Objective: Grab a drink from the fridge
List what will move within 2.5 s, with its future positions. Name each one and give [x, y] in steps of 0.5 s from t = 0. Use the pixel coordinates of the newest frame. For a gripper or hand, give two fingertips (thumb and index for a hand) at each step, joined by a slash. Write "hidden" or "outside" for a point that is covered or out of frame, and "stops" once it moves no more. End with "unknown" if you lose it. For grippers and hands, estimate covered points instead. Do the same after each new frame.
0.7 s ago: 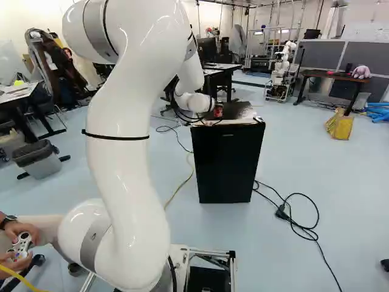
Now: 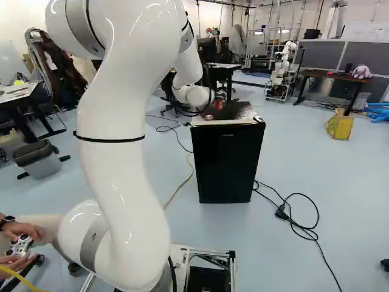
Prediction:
red drink can: [218, 103] [215, 105] [212, 107] [207, 111] [199, 120] [191, 130]
human hand on the left: [15, 257]/[29, 254] [14, 256]/[25, 257] [13, 256]/[21, 260] [12, 255]/[18, 262] outside outside
robot's right gripper: [216, 96]/[224, 97] [215, 96]/[223, 97] [212, 98]/[219, 99] [205, 102]/[213, 103] [196, 110]/[204, 111] [187, 121]/[196, 121]

